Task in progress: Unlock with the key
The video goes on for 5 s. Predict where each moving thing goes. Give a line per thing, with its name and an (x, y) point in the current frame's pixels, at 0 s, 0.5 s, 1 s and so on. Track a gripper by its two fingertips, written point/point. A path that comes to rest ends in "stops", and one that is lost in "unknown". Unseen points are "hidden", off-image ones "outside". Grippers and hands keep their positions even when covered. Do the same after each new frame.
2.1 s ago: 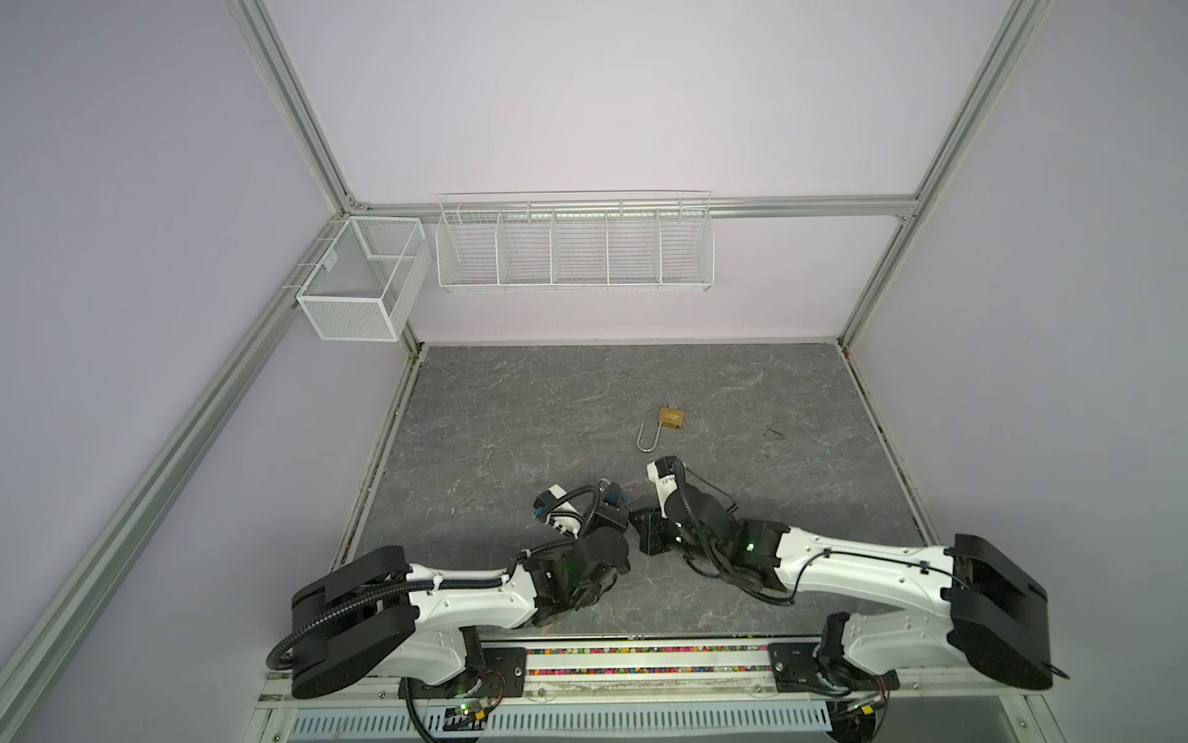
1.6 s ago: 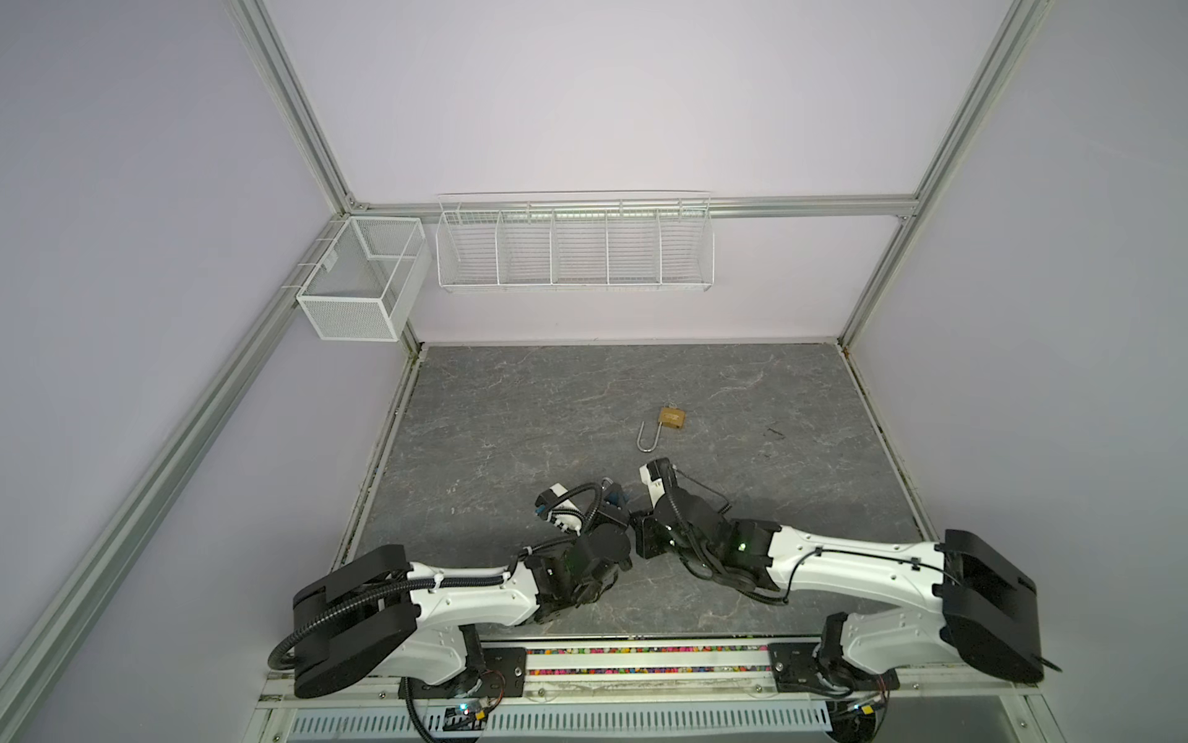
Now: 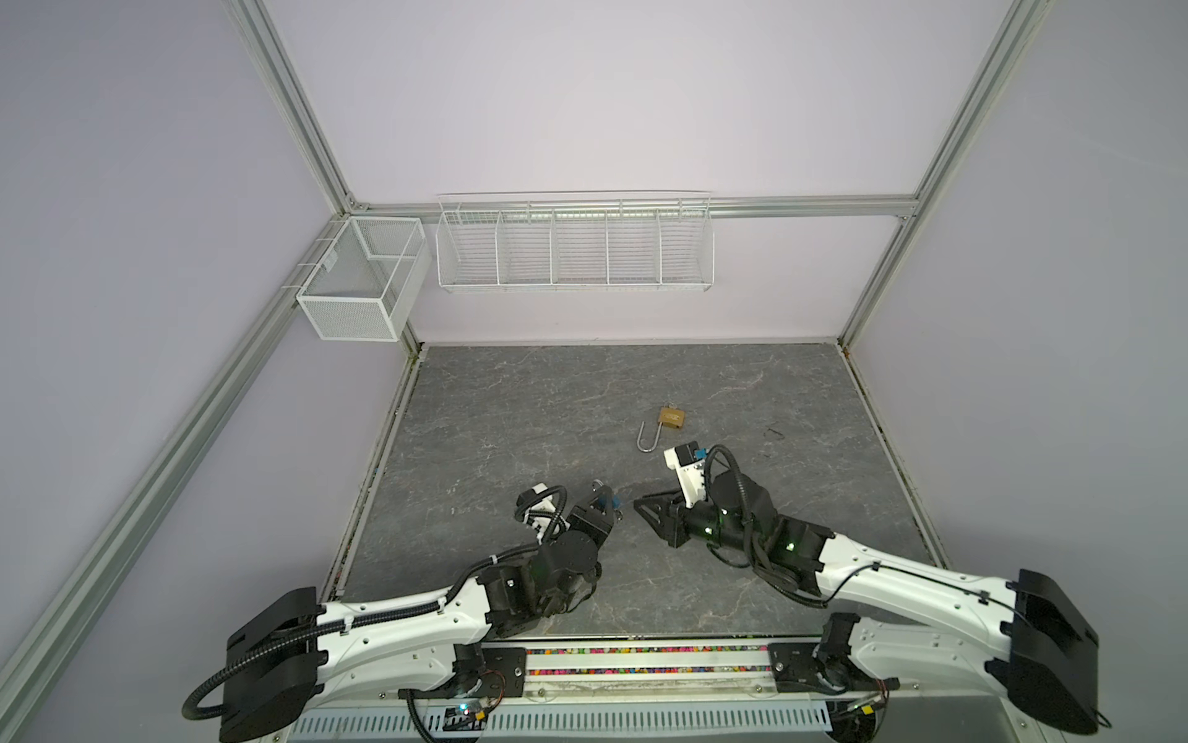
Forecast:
left gripper: (603, 492)/(613, 496) (603, 490)/(611, 494) (601, 489)/(611, 492) (599, 476)/(607, 480) (598, 472)/(608, 476) (602, 472)/(612, 477) (599, 482)/(607, 488) (613, 501)/(620, 508) (618, 502)/(625, 513) stops
right gripper: (637, 498)/(633, 505) (616, 507)/(614, 515) (614, 503)/(614, 511) (611, 491)/(611, 499) (612, 489)/(612, 494) (619, 489)/(617, 496) (638, 489)/(634, 496) (632, 490)/(628, 497) stops

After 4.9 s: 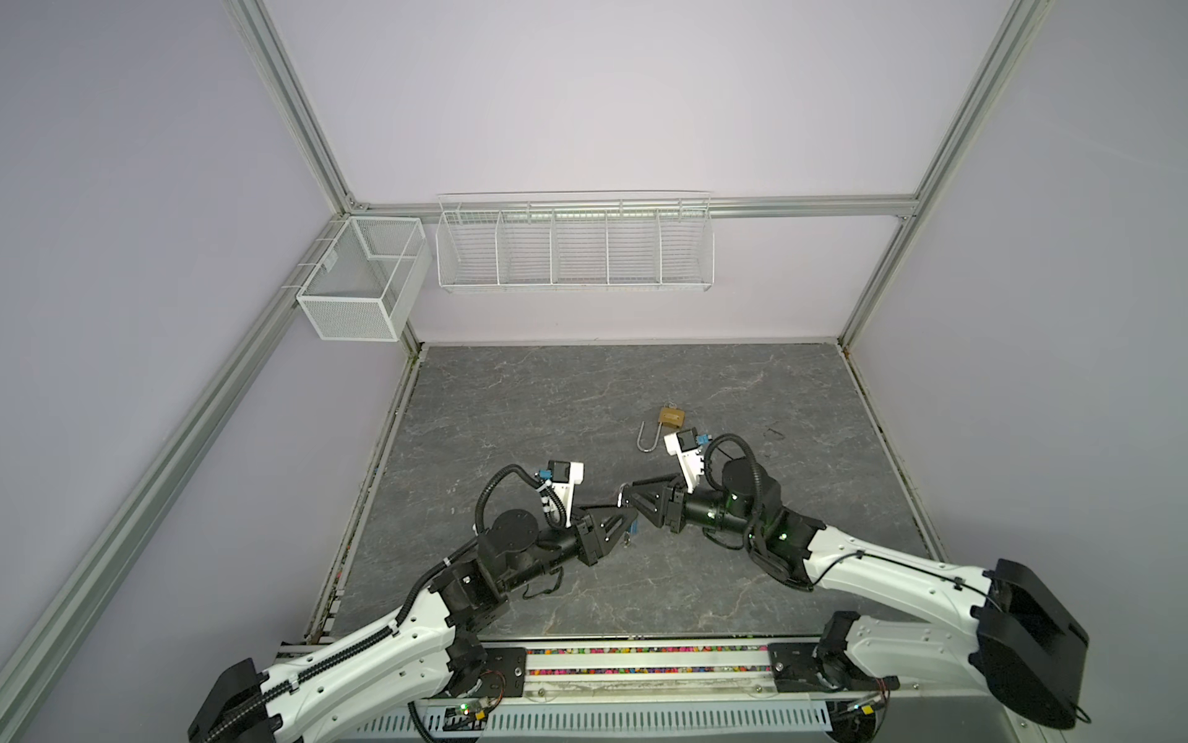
left gripper: (624, 507)/(631, 515) (624, 505)/(631, 513) (627, 505)/(627, 518) (638, 515)/(635, 528) (644, 524)/(639, 537) (635, 524)/(637, 536) (634, 509)/(640, 519) (630, 506)/(637, 516) (624, 504)/(633, 515) (611, 491)/(615, 501) (628, 494)/(629, 503)
right gripper: (626, 485)/(622, 494) (629, 483)/(626, 492) (661, 505)/(655, 513) (666, 521)/(660, 528) (669, 537)/(664, 544) (655, 530)/(647, 538) (646, 523)/(638, 532) (645, 518)/(637, 527) stops

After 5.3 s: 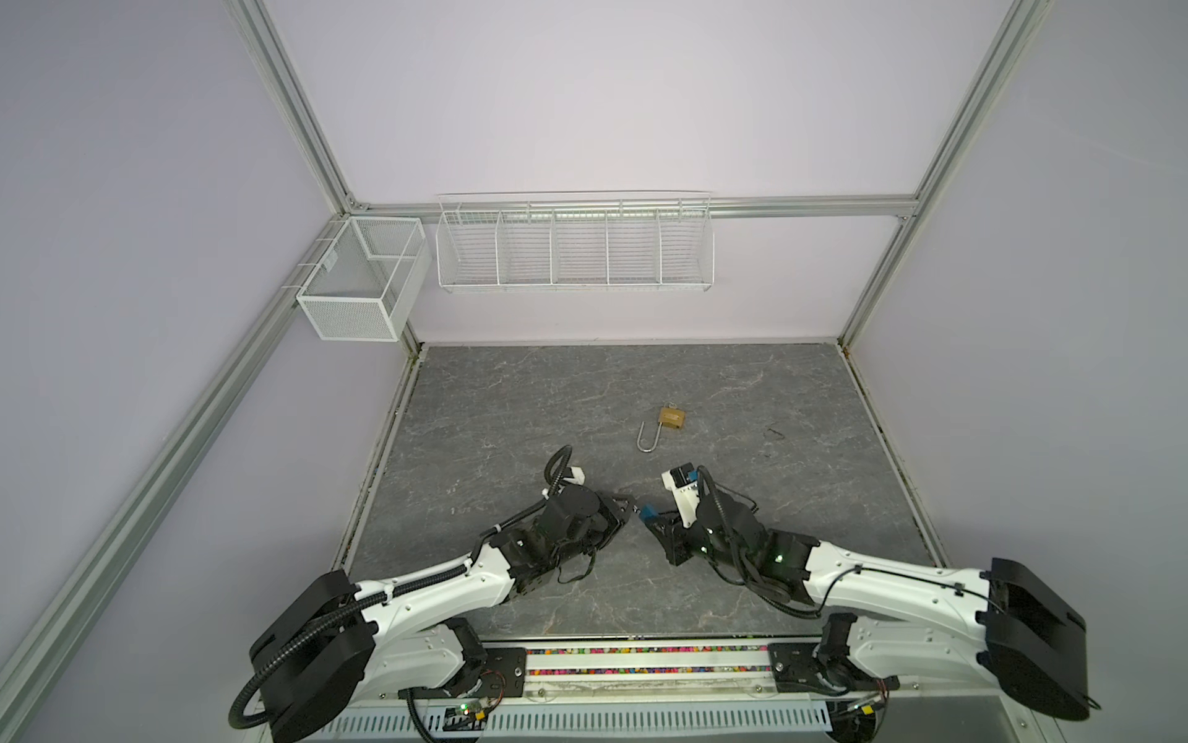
blue padlock: (644, 511) (650, 505) (659, 498) (676, 488) (693, 478) stops
left gripper: (631, 498)/(635, 505) (634, 496)/(637, 504) (636, 493)/(637, 503) (630, 489)/(631, 499) (624, 485)/(624, 496) (616, 487)/(616, 500) (613, 491)/(613, 504) (615, 492)/(615, 505) (616, 492)/(616, 506) (613, 492)/(613, 505) (556, 467)/(565, 491)
right gripper: (651, 511)/(644, 520) (658, 505)/(650, 514) (666, 498)/(659, 507) (682, 489)/(675, 498) (699, 481)/(691, 489) (705, 474)/(700, 484) (703, 472)/(699, 483) (699, 471)/(696, 483) (698, 470)/(694, 483) (705, 466)/(700, 477) (765, 461)/(757, 485)

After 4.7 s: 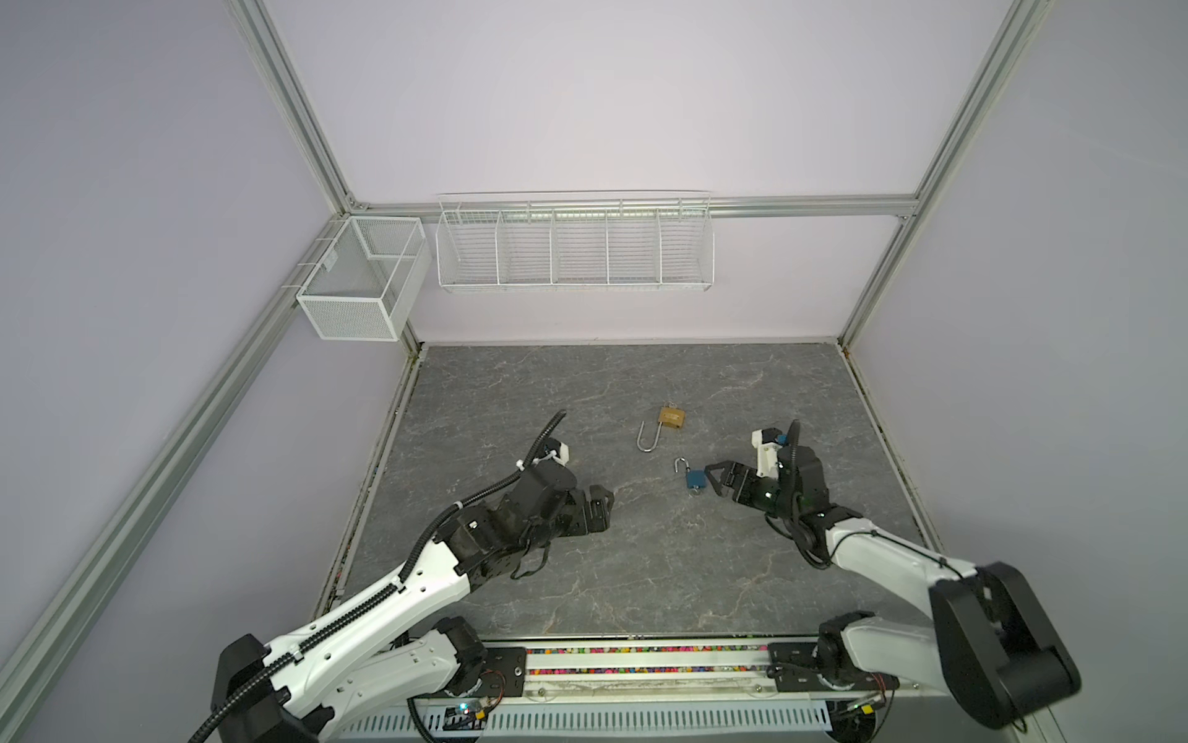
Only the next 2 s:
left gripper: (611, 490)/(611, 503) (520, 451)/(535, 483) (492, 446)/(516, 467) (464, 441)/(497, 450) (447, 438)/(486, 440)
right gripper: (709, 464)/(705, 474) (802, 459)/(791, 492) (795, 454)/(786, 484) (789, 449)/(782, 477) (785, 446)/(780, 472)

